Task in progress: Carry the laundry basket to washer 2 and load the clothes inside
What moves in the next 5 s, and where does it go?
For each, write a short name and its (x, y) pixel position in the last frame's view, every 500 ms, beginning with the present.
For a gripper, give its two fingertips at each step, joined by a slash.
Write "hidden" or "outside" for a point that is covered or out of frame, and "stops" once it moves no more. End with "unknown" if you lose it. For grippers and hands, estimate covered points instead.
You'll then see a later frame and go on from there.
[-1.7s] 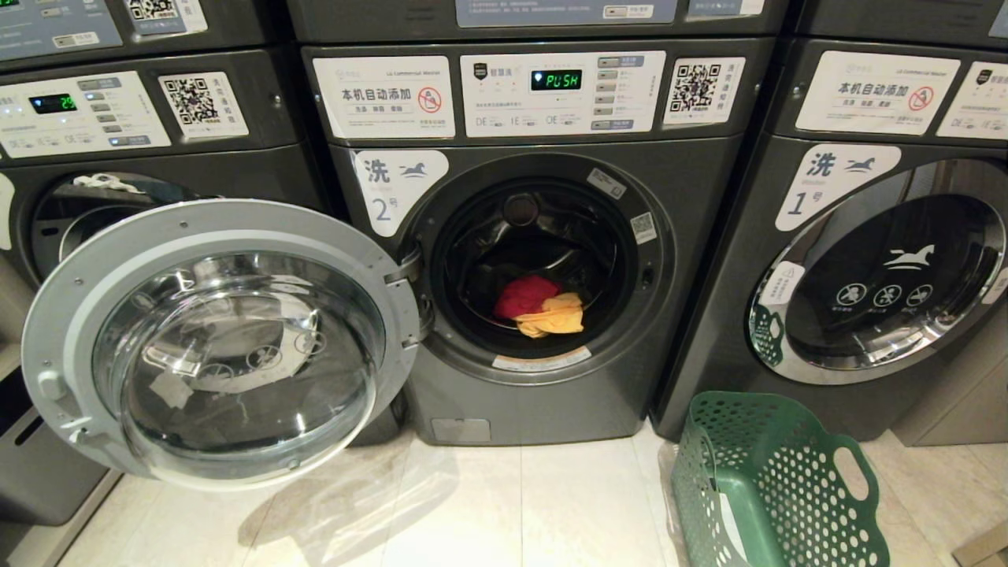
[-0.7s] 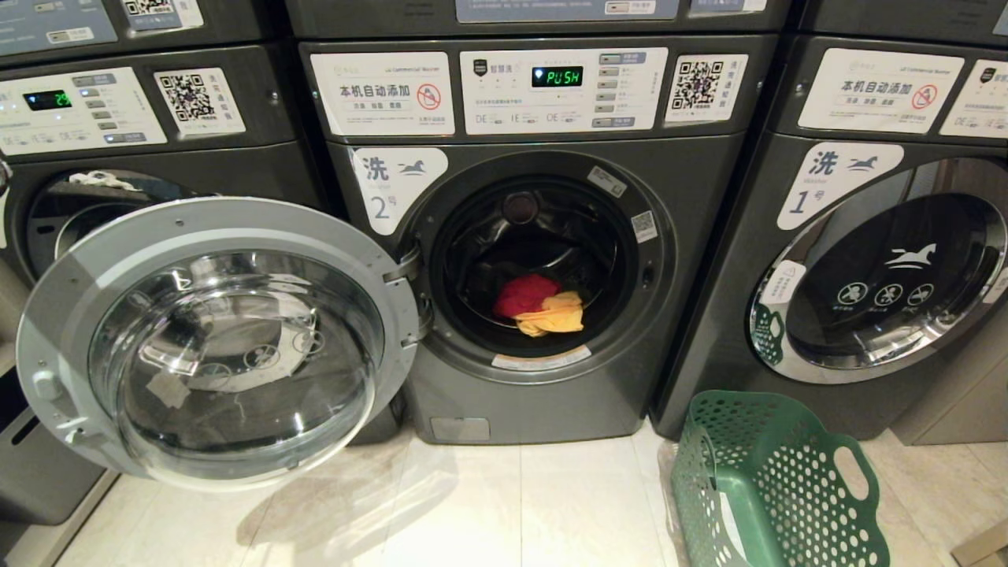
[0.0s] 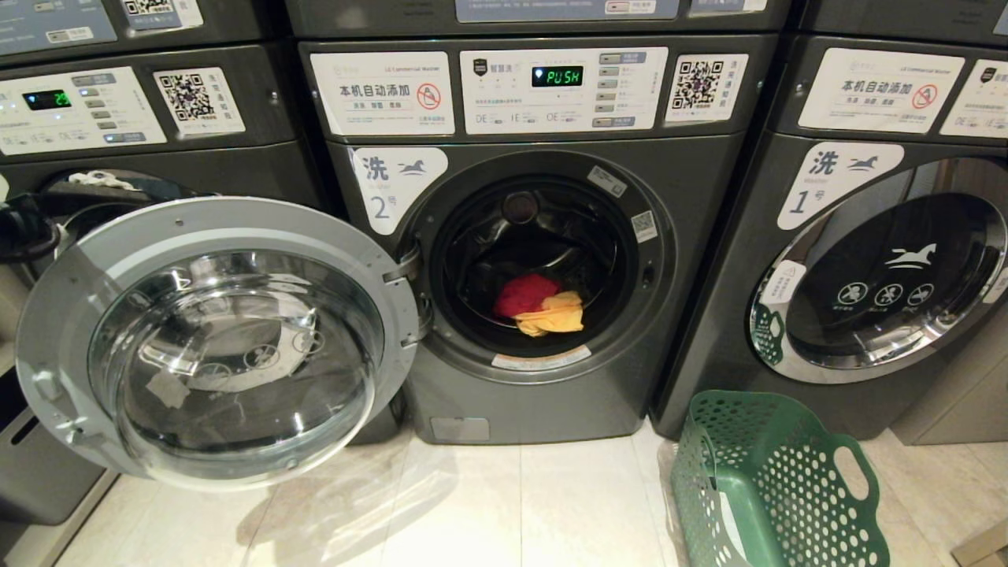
round glass washer door: (219, 340) (211, 355) (210, 371) (260, 400) (367, 409) (460, 388) (507, 358) (528, 329) (540, 311) (541, 301) (543, 284)
robot's left gripper: (68, 236)/(70, 235) (89, 270)/(91, 269) (93, 283)/(96, 282) (143, 294)/(145, 293) (185, 295)/(188, 294) (319, 303)/(321, 301) (450, 262)/(452, 261) (446, 185)/(449, 183) (367, 118)/(369, 117) (332, 65)/(335, 63) (318, 63)/(321, 60)
robot's right gripper: outside outside outside outside outside outside outside (806, 378)/(808, 378) (686, 408)/(687, 408) (651, 366)/(653, 366) (648, 342)/(649, 343)

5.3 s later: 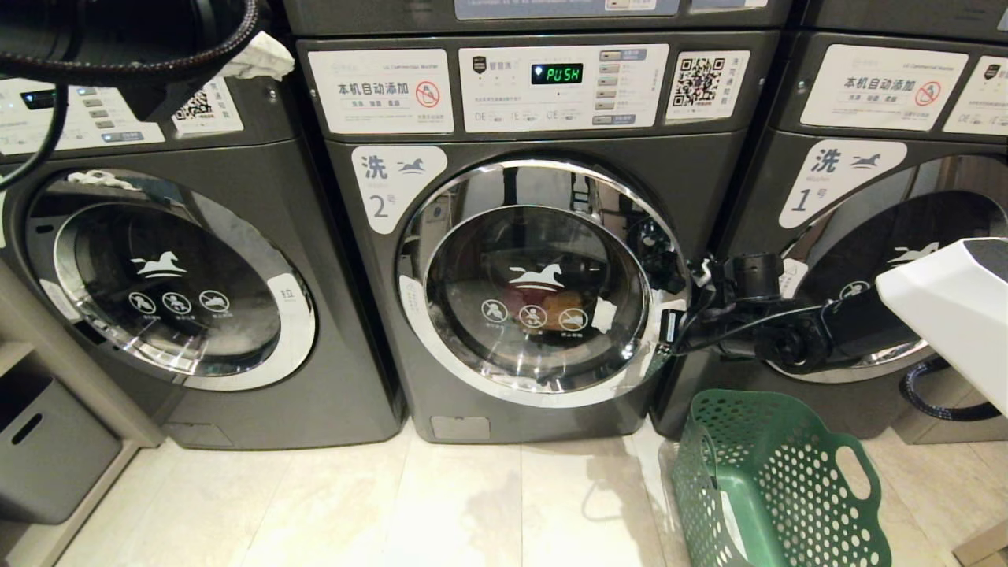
robot's left gripper: (294, 59)/(297, 57) (285, 58)/(288, 55) (274, 57)/(277, 55) (258, 53)/(261, 51) (231, 45)/(234, 43) (181, 39)/(184, 37) (155, 40)/(159, 38) (147, 36)/(150, 34) (135, 30)/(139, 28) (123, 33)/(127, 30) (123, 40)/(127, 38)
robot's right gripper: (655, 325)/(657, 325) (669, 320)/(670, 320) (667, 303)/(668, 303) (660, 290)/(662, 291) (657, 298)/(659, 298) (655, 298)/(657, 298) (651, 292)/(653, 292) (646, 278)/(648, 278) (652, 271)/(653, 271) (667, 257)/(669, 257) (665, 260)/(666, 260)

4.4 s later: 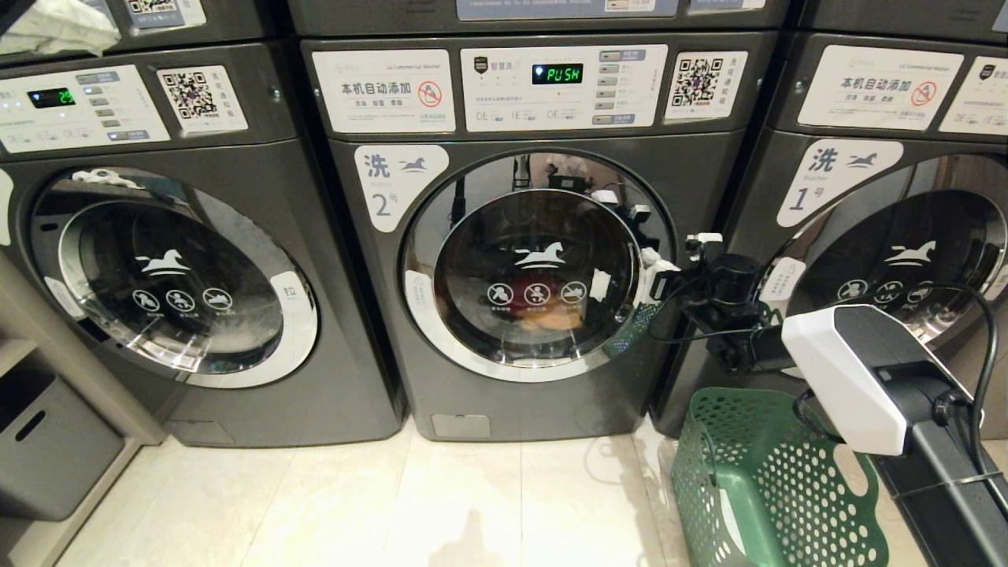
round glass washer door: (539, 265) (539, 265) (539, 265) (538, 263) (537, 256) (538, 249) (538, 242) (539, 236) (539, 235) (539, 229) (540, 216)
robot's left gripper: (119, 26)/(123, 23) (123, 40)/(127, 37) (151, 91)/(155, 89) (146, 96)/(150, 94) (145, 98)/(150, 97) (135, 137)/(140, 137) (140, 126)/(145, 125) (141, 127)/(146, 126) (151, 128)/(156, 127) (150, 149)/(155, 149) (141, 151)/(146, 150)
robot's right gripper: (663, 260)/(665, 260) (667, 258)/(669, 259) (659, 270)/(661, 270) (658, 270)/(659, 270) (659, 264)/(660, 264) (660, 261)/(661, 261) (660, 260)/(662, 260) (666, 240)/(667, 240) (672, 222)/(673, 222) (668, 234)/(670, 234) (668, 238)/(670, 238)

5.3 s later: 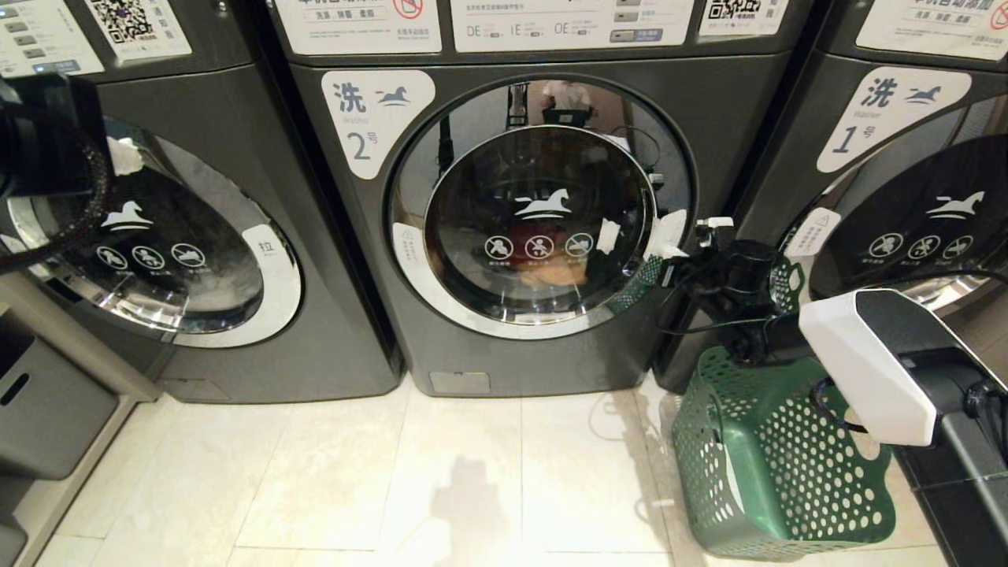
round glass washer door: (540, 209) (540, 210) (540, 211) (540, 212) (540, 213) (540, 213) (540, 216) (540, 226) (540, 240) stops
robot's left gripper: (143, 151)/(148, 151) (141, 153)/(146, 153) (125, 332)/(130, 332) (72, 560)/(77, 559) outside outside stops
robot's right gripper: (668, 245)/(670, 245) (694, 290)/(696, 290) (804, 395)/(807, 394) outside/(890, 565) outside outside outside outside outside outside (997, 80)/(1000, 79)

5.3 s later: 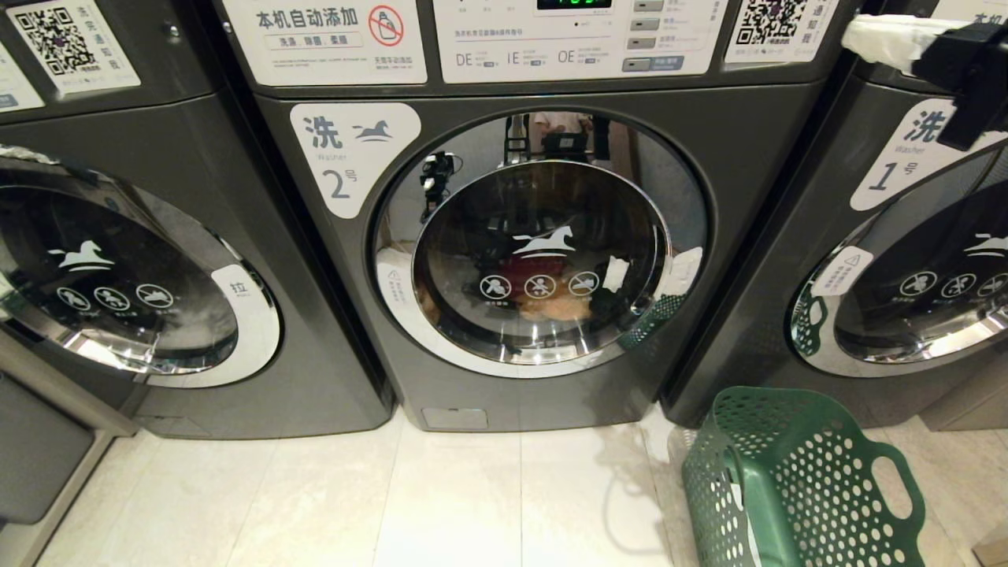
robot's right gripper: (850, 31)/(853, 30) (739, 7)/(742, 6) (687, 17)/(690, 16) outside outside (647, 1)/outside (651, 2)/(654, 1) (658, 4)/(661, 3) outside (647, 58)/(650, 57) (645, 65)/(647, 64)

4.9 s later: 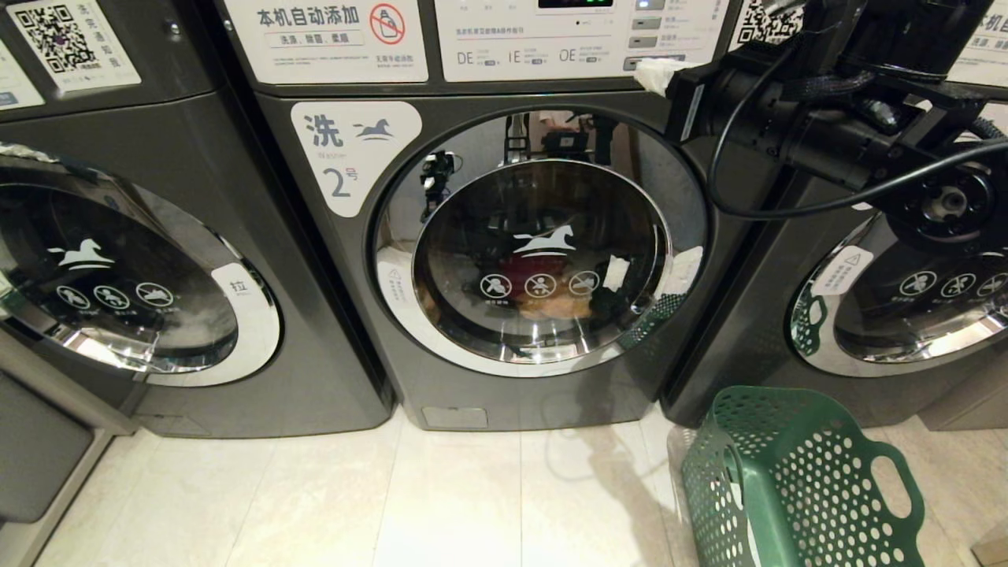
robot's right gripper: (643, 67)/(646, 66) (645, 46)/(647, 46) (635, 59)/(637, 58) (632, 54)/(634, 54) (631, 65)/(634, 64) (633, 72)/(636, 72) (654, 61)/(657, 60) (657, 62)/(660, 61) (705, 130)/(708, 129) (884, 347)/(887, 347) outside

